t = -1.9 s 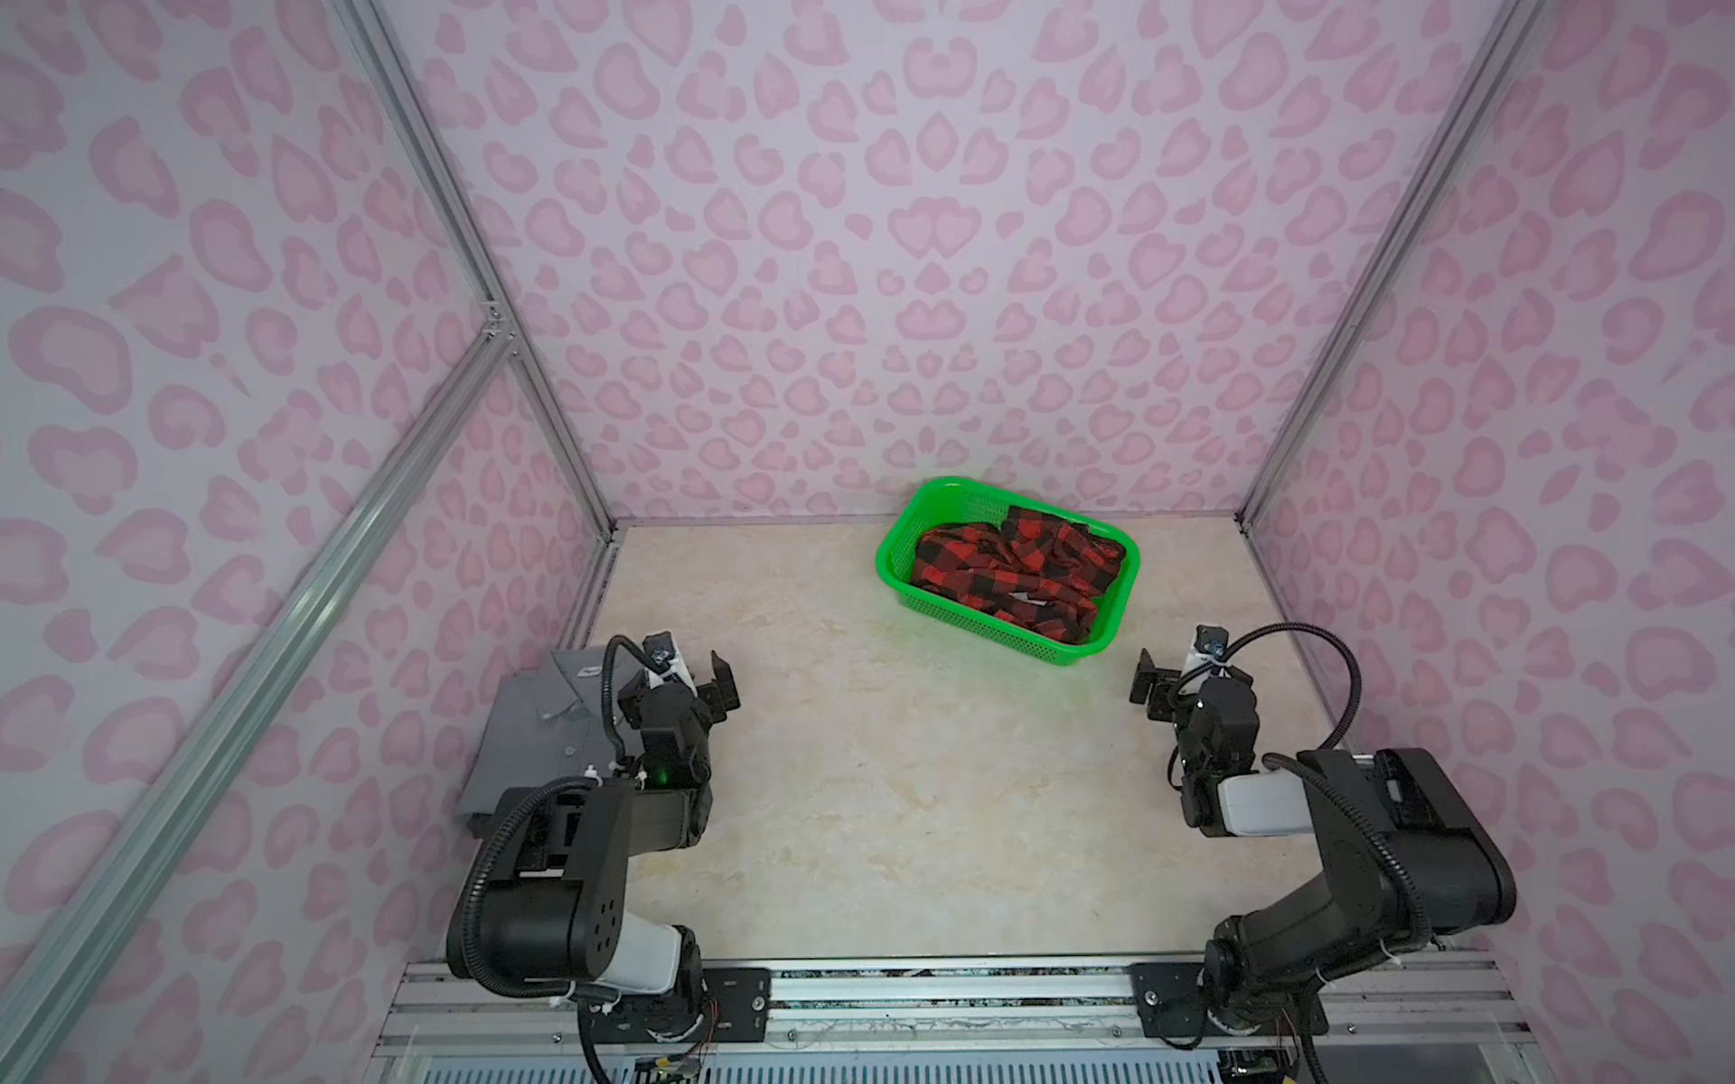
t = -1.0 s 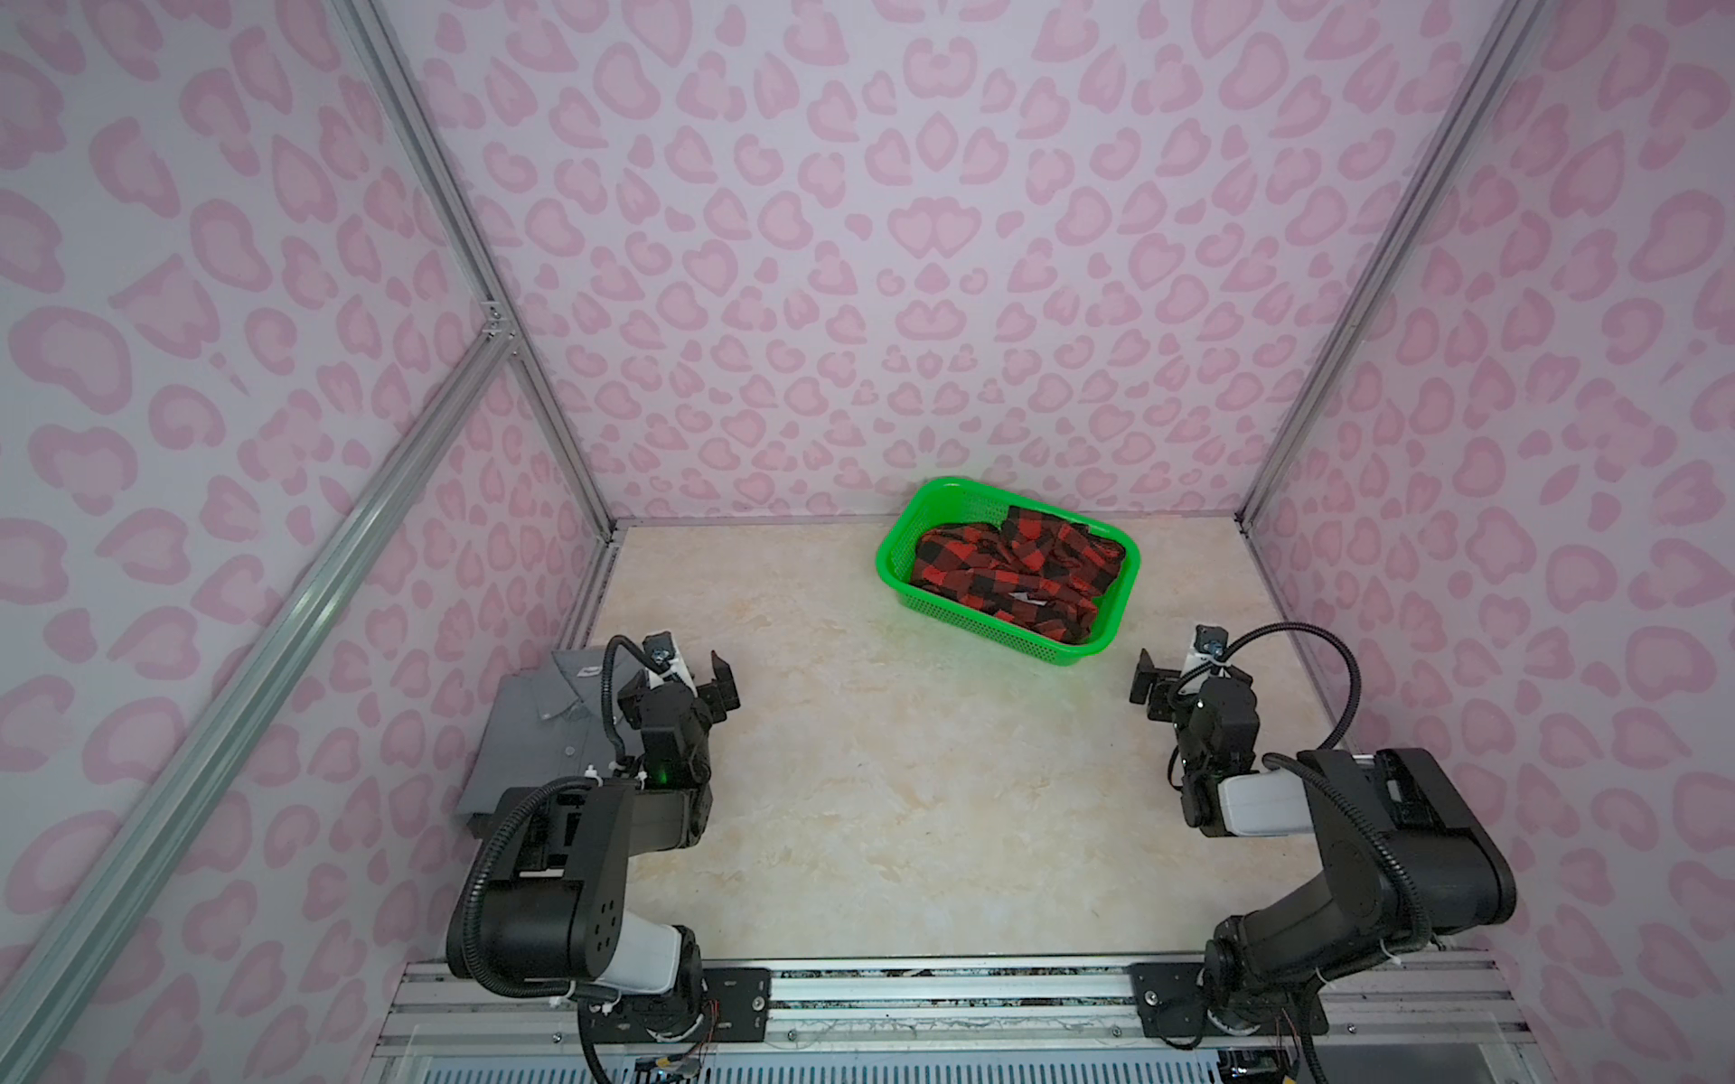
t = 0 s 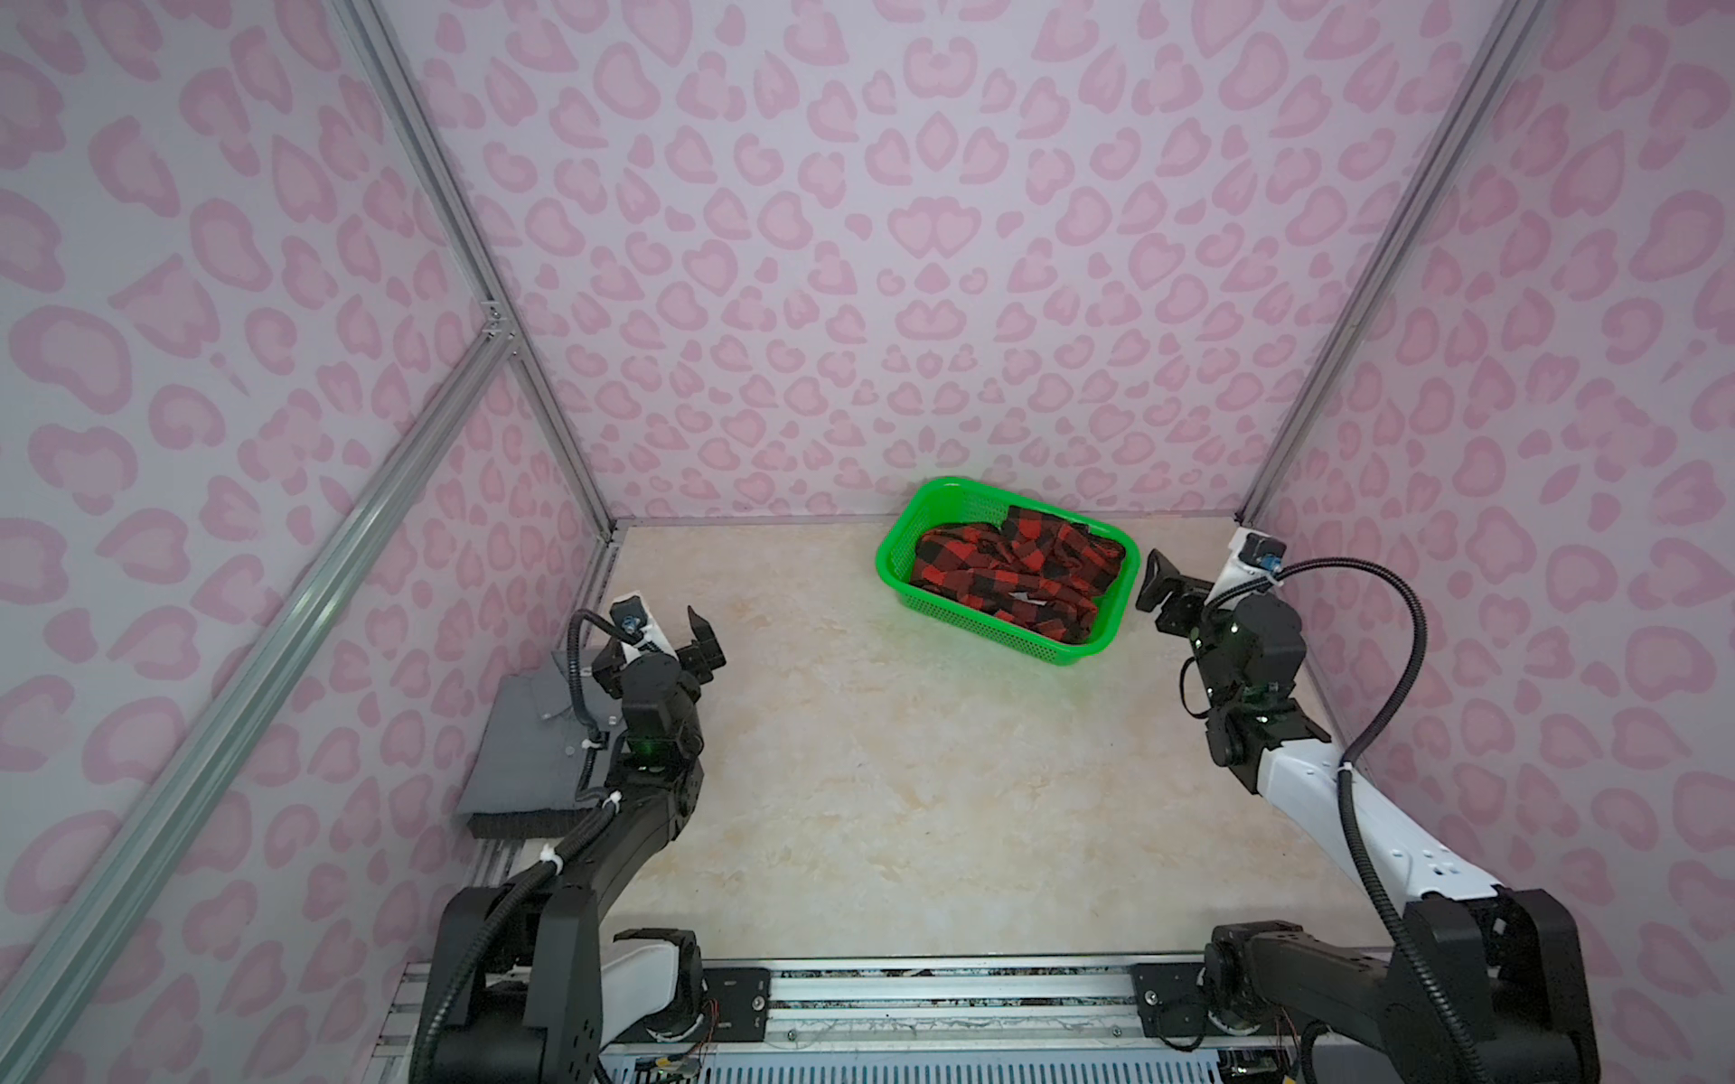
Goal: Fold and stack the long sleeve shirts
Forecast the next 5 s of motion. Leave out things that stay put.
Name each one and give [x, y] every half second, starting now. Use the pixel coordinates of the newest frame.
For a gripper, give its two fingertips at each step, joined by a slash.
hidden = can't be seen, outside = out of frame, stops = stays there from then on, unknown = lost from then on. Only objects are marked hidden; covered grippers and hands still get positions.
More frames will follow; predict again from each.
red and black plaid shirt: [1019, 572] [1019, 572] [1019, 572] [1019, 572] [1016, 564] [1016, 528] [947, 509] [936, 642] [924, 775] stops
robot's left gripper: [620, 634]/[691, 609] [614, 591]/[679, 555] [669, 656]/[732, 626] [681, 672]/[743, 643] [691, 675]/[752, 647] [704, 665]/[763, 641] [678, 652]/[741, 628] [661, 672]/[725, 642] [677, 676]/[740, 648] stops
robot's right gripper: [1157, 552]/[1224, 570] [1050, 511]/[1108, 530] [1009, 551]/[1072, 553] [995, 597]/[1044, 595] [1020, 574]/[1021, 574] [1023, 485]/[1024, 485] [955, 460]/[956, 460] [932, 661]/[959, 651] [1054, 598]/[1094, 605] [1106, 594]/[1143, 606] [1125, 618]/[1146, 627]

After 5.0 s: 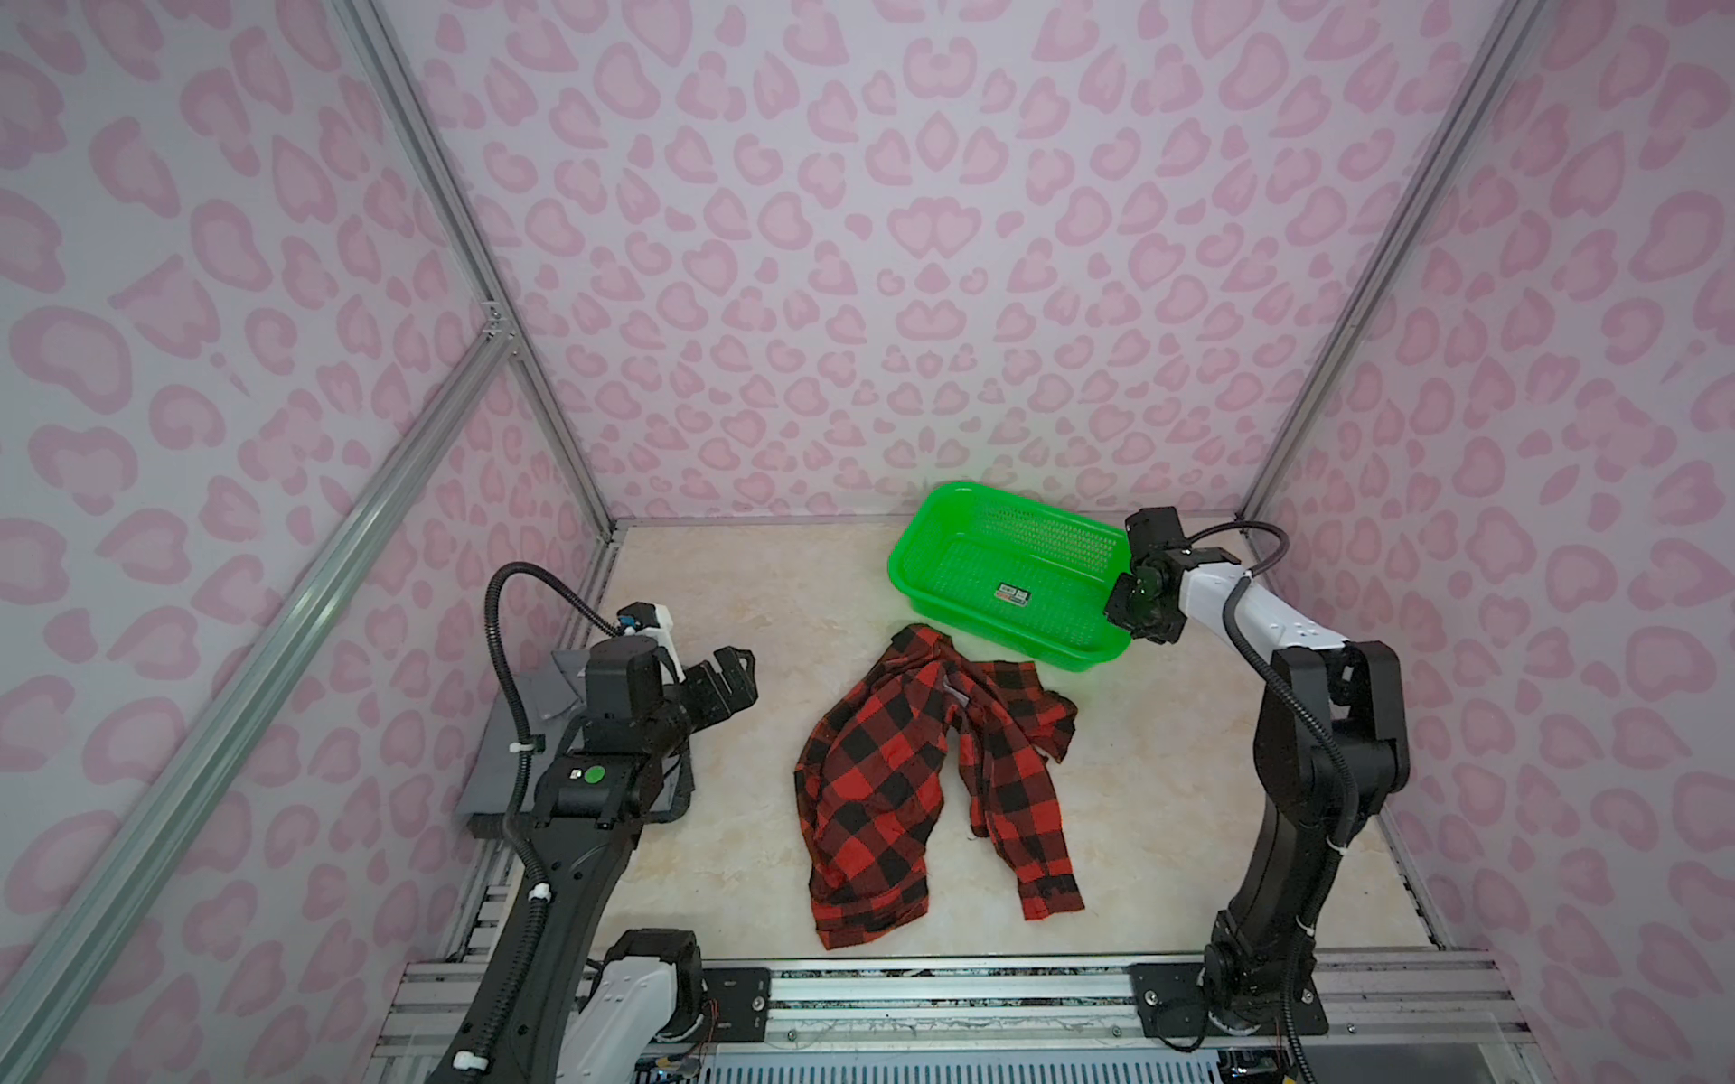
red and black plaid shirt: [924, 775] [924, 775] [924, 775] [924, 775] [924, 775] [924, 775] [924, 775] [927, 775] [960, 756] [1011, 748] [1010, 746]
green plastic basket: [1019, 575] [1150, 610] [1244, 626] [1256, 606] stops
robot's left gripper: [689, 682]/[750, 656] [700, 684]/[759, 658] [720, 686]/[778, 661] [723, 686]/[781, 662] [725, 689]/[783, 666] [711, 704]/[773, 683] [707, 707]/[770, 686] [738, 742]/[796, 720] [798, 781]/[857, 766] [865, 793]/[927, 791] [894, 797]/[951, 797]
robot's right gripper: [1125, 618]/[1146, 627] [1229, 684]/[1234, 690] [1317, 737]/[1319, 744] [1294, 692]/[1297, 700] [1249, 646]/[1269, 691] [973, 699]/[1012, 707] [899, 813]/[932, 806] [915, 797]/[916, 797] [977, 690]/[977, 690] [1063, 666]/[1088, 671] [1099, 746]/[1137, 760]

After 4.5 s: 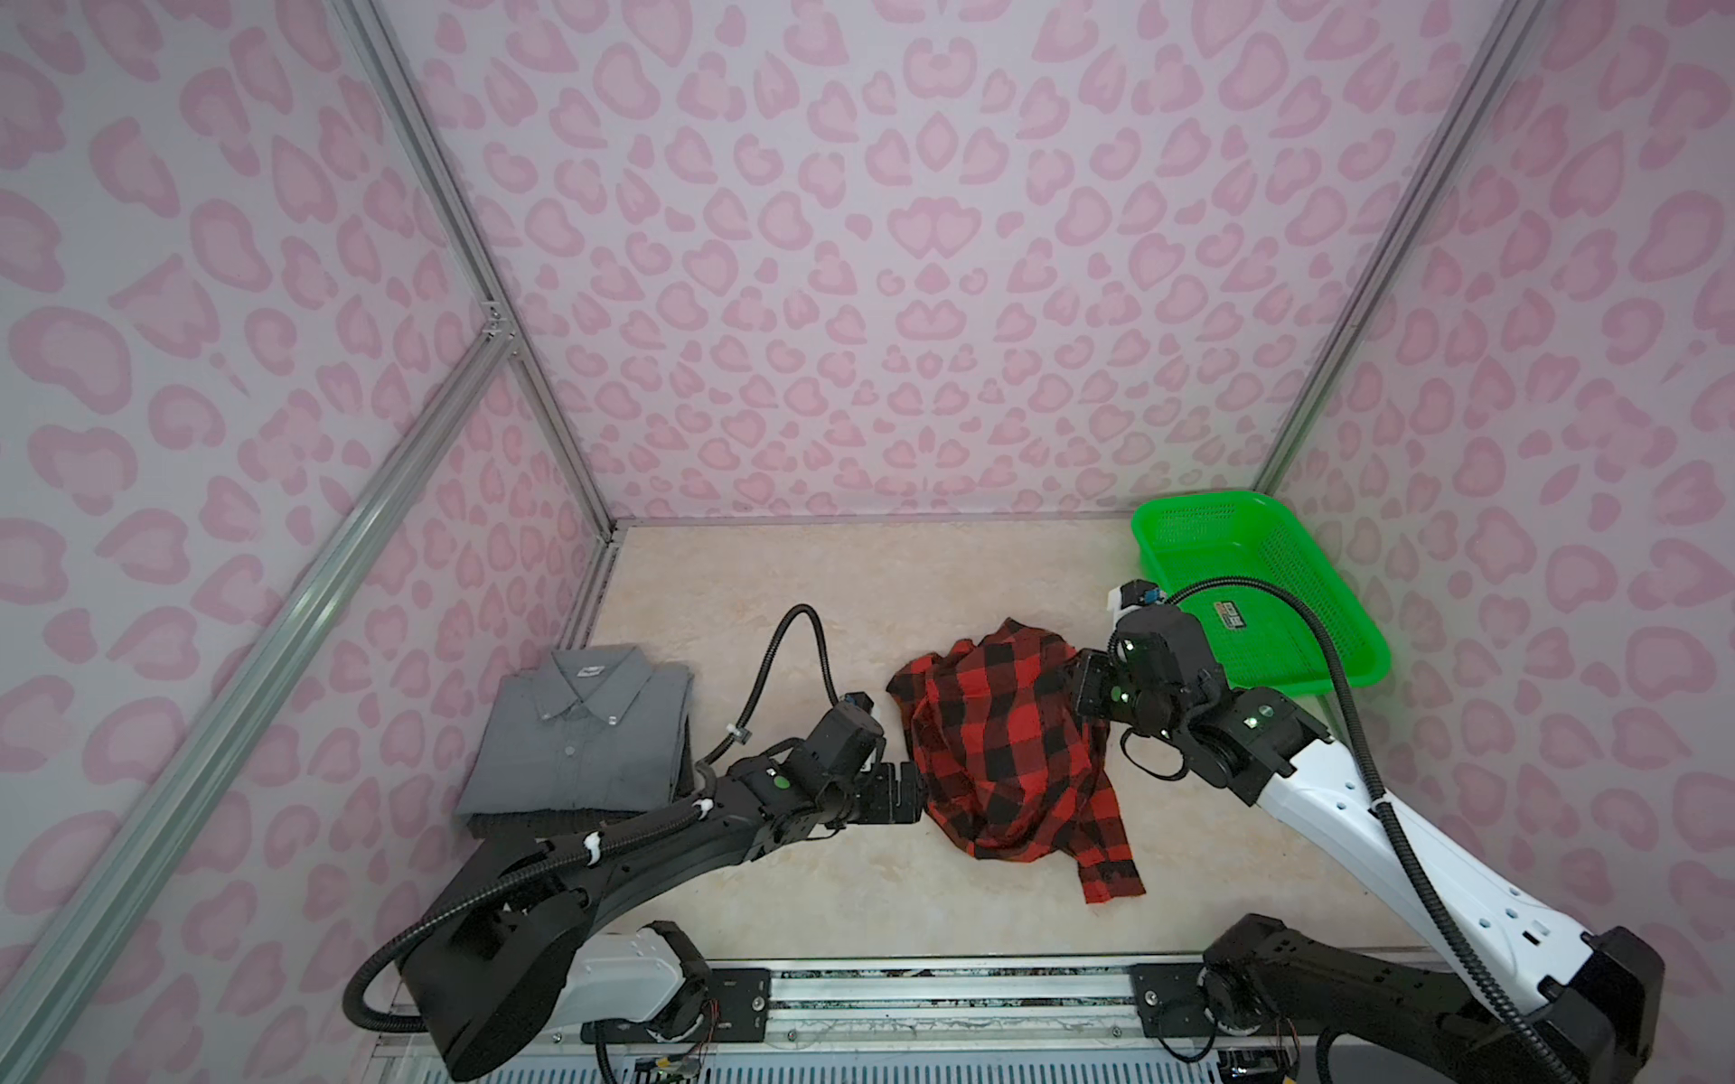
red and black plaid shirt: [1011, 748] [1010, 746] [1009, 743] [1006, 718] [994, 701] [946, 763] [892, 759] [893, 760] [905, 761] [942, 764] [949, 767]
robot's left gripper: [865, 793]/[927, 791] [894, 797]/[951, 797] [920, 794]/[938, 793] [905, 709]/[907, 709] [860, 556]/[861, 556] [877, 504]/[879, 504] [919, 532]/[921, 532] [930, 542]/[932, 541] [881, 574]/[921, 571] [792, 693]/[855, 693] [826, 699]/[884, 697]
robot's right gripper: [1063, 666]/[1089, 671] [1099, 747]/[1137, 760] [1076, 766]/[1097, 773] [1099, 703]/[1099, 703] [1157, 615]/[1157, 615] [1097, 631]/[1132, 628] [931, 687]/[973, 662] [896, 654]/[932, 644] [990, 622]/[991, 622] [1070, 660]/[1071, 660] [1069, 681]/[1069, 681]

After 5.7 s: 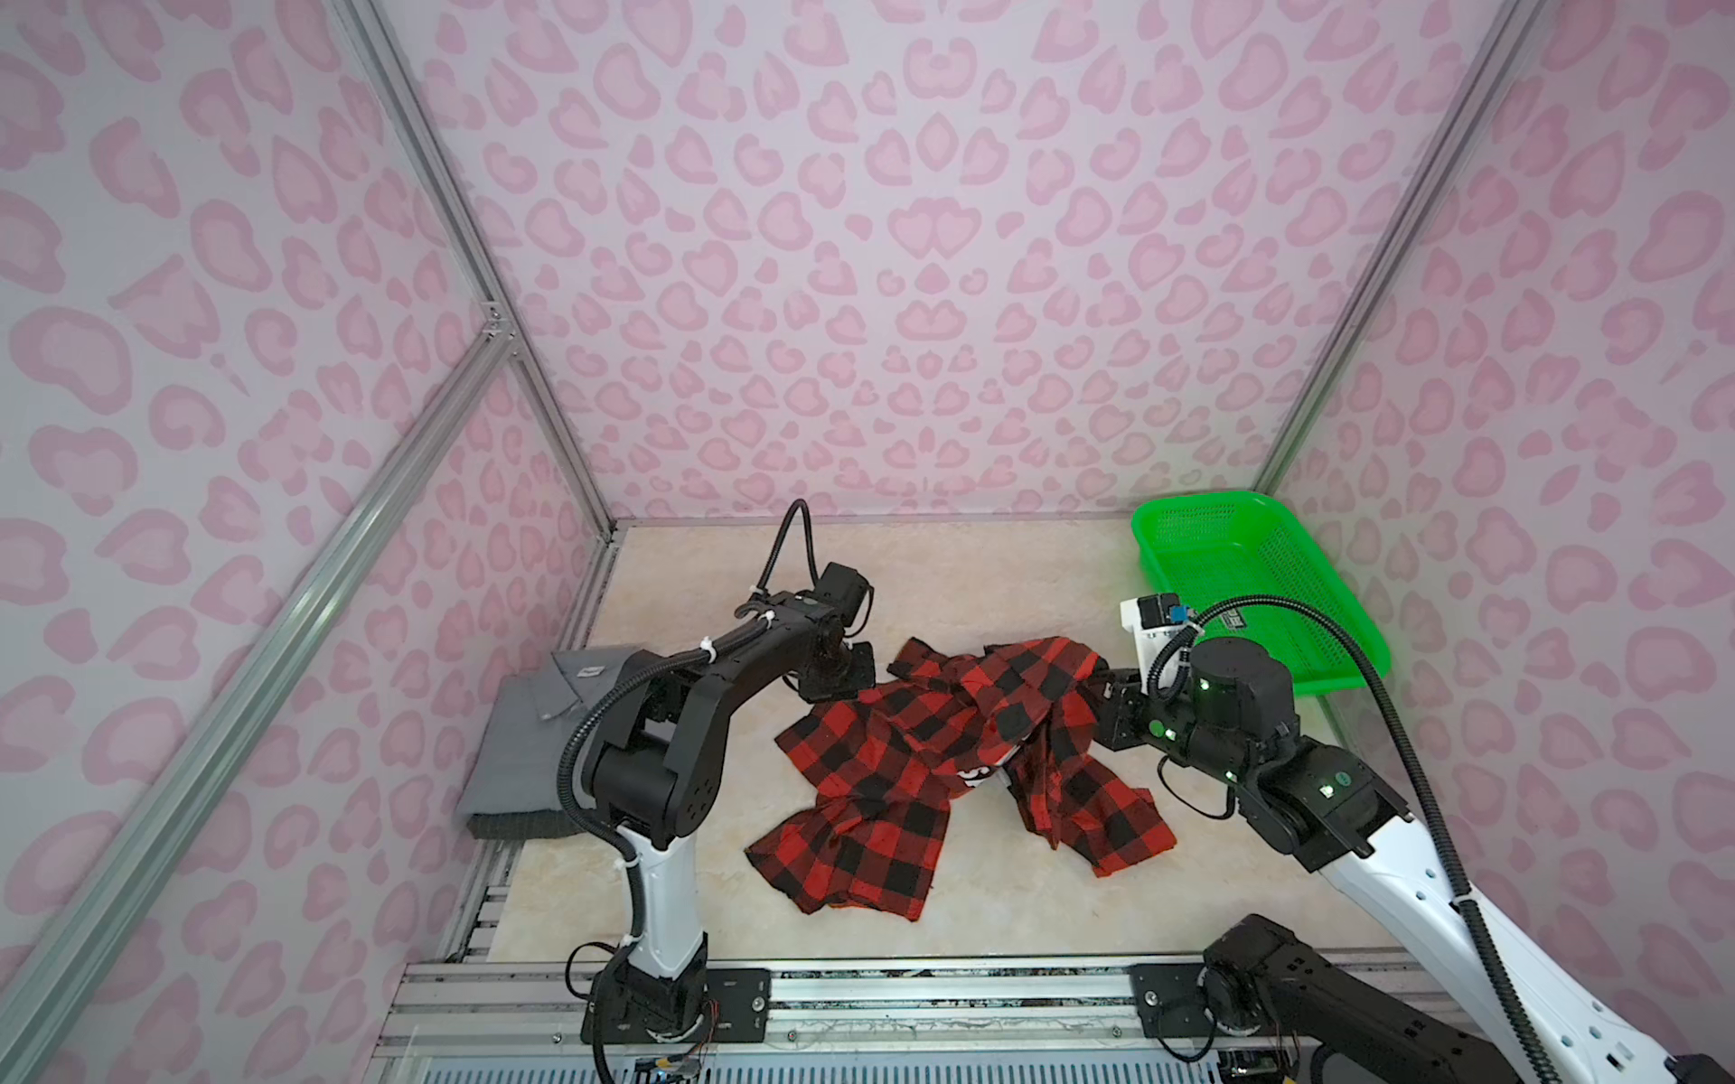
red and black plaid shirt: [949, 767] [1014, 585] [1003, 588] [985, 642] [968, 696] [955, 711] [950, 665] stops
robot's left gripper: [854, 689]/[855, 689] [792, 429]/[793, 429] [763, 535]/[764, 534] [771, 739]/[786, 733] [745, 710]/[797, 692] [795, 712]/[844, 698] [818, 673]/[860, 657] [809, 646]/[851, 628] [796, 695]/[838, 677] stops
robot's right gripper: [1074, 674]/[1075, 674] [1141, 439]/[1141, 439] [1118, 521]/[1118, 521] [1059, 793]/[1077, 792] [1078, 747]/[1120, 752] [1043, 735]/[1077, 744] [1029, 637]/[1057, 649] [1031, 592]/[1064, 606] [1023, 582]/[1048, 590] [1020, 573]/[1020, 573] [1017, 582]/[1038, 588]

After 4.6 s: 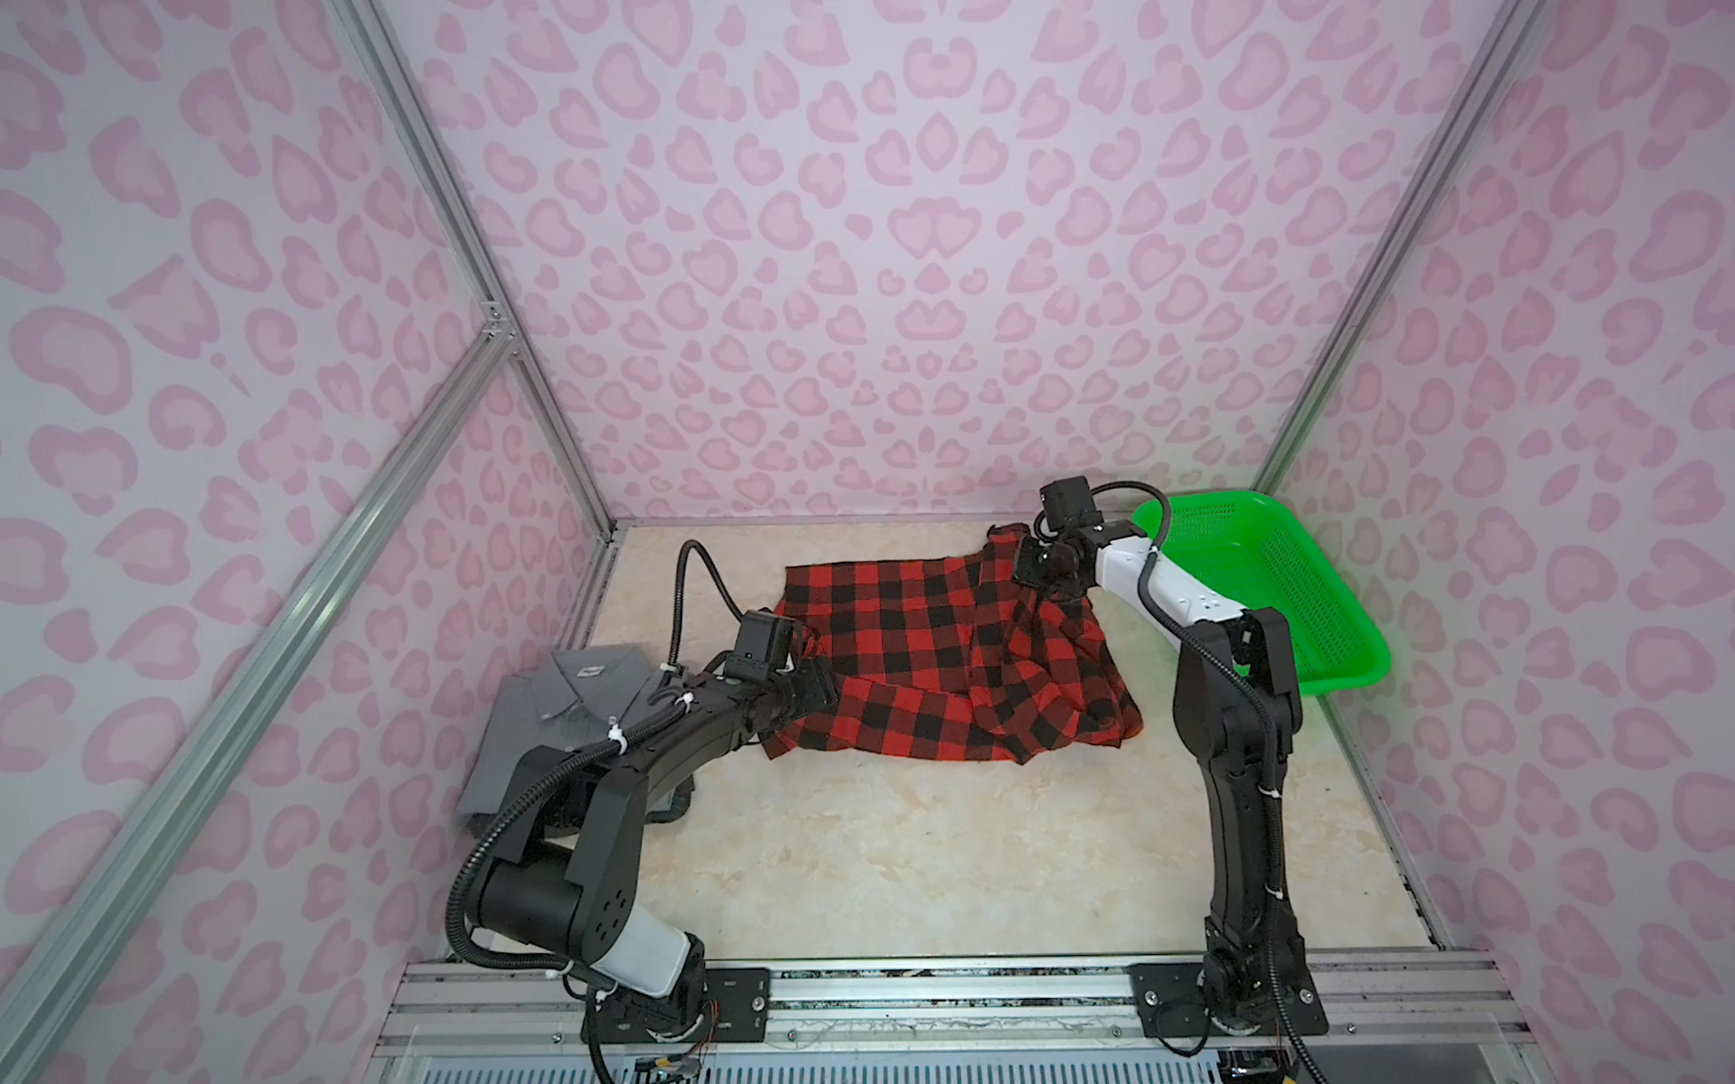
red and black plaid shirt: [949, 656] [949, 656] [950, 659] [960, 684] [968, 705] [968, 705] [968, 705] [966, 708] [942, 754] [927, 783] [928, 776]
robot's left gripper: [795, 698]/[837, 681] [792, 696]/[835, 679] [790, 695]/[833, 677] [769, 689]/[815, 669] [763, 709]/[809, 688] [761, 725]/[807, 705] [740, 727]/[792, 705] [727, 732]/[781, 708] [716, 735]/[771, 709] [746, 762]/[795, 734] [778, 753]/[824, 729]
robot's right gripper: [1023, 574]/[1023, 574] [1015, 586]/[1035, 592] [1019, 566]/[1020, 566] [1001, 776]/[1001, 775] [1060, 822]/[1088, 819] [964, 726]/[997, 719] [933, 704]/[962, 693] [937, 723]/[938, 722] [916, 911]/[921, 899] [959, 762]/[989, 748] [1014, 731]/[1044, 734]

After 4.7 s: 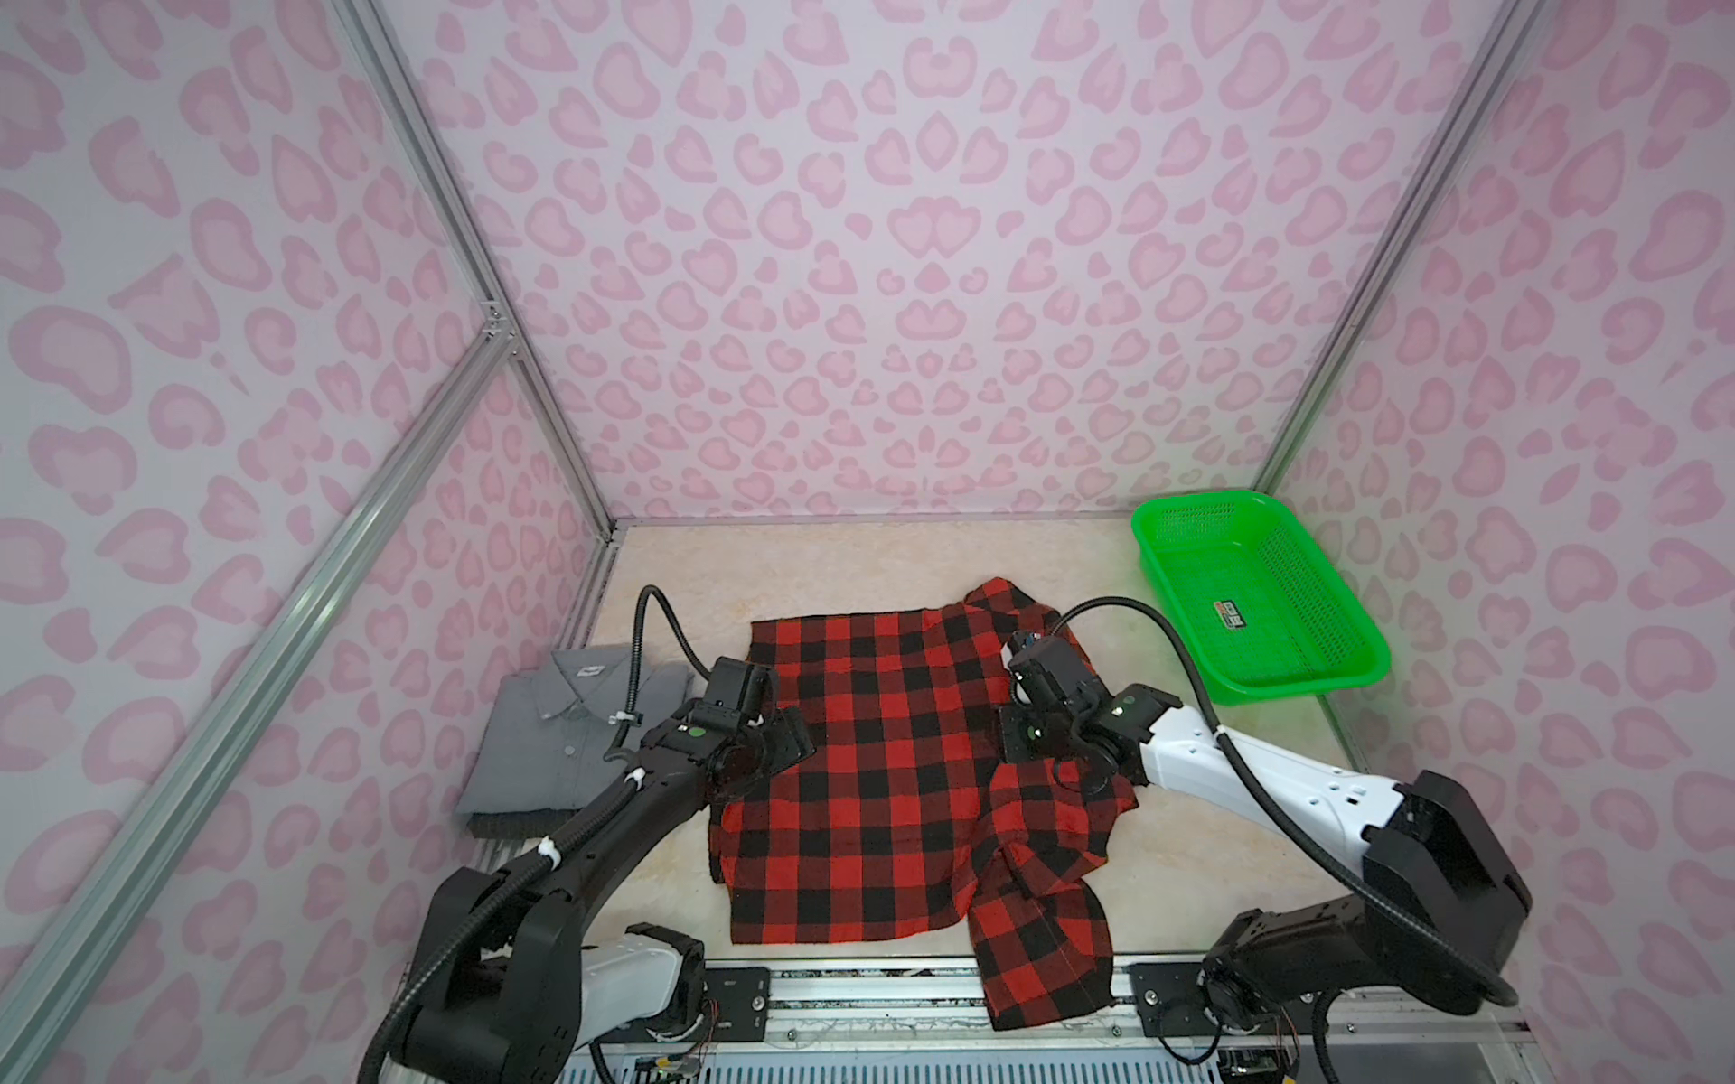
red and black plaid shirt: [927, 783] [928, 772] [929, 761] [930, 756] [946, 743] [953, 740] [948, 744] [919, 751] stops
robot's left gripper: [761, 763]/[809, 736] [794, 715]/[838, 693] [788, 687]/[831, 666] [783, 694]/[828, 673] [782, 687]/[825, 665] [800, 703]/[846, 681] [846, 733]/[894, 714] [823, 733]/[870, 713] stops
robot's right gripper: [989, 730]/[1020, 726] [1017, 695]/[1044, 702] [1004, 721]/[1037, 726] [1036, 754]/[1067, 760] [1077, 701]/[1109, 711] [1134, 673]/[1165, 685] [1081, 700]/[1110, 706] [957, 738]/[989, 736] [1030, 699]/[1064, 707] [1026, 718]/[1050, 730] [1017, 697]/[1021, 699]

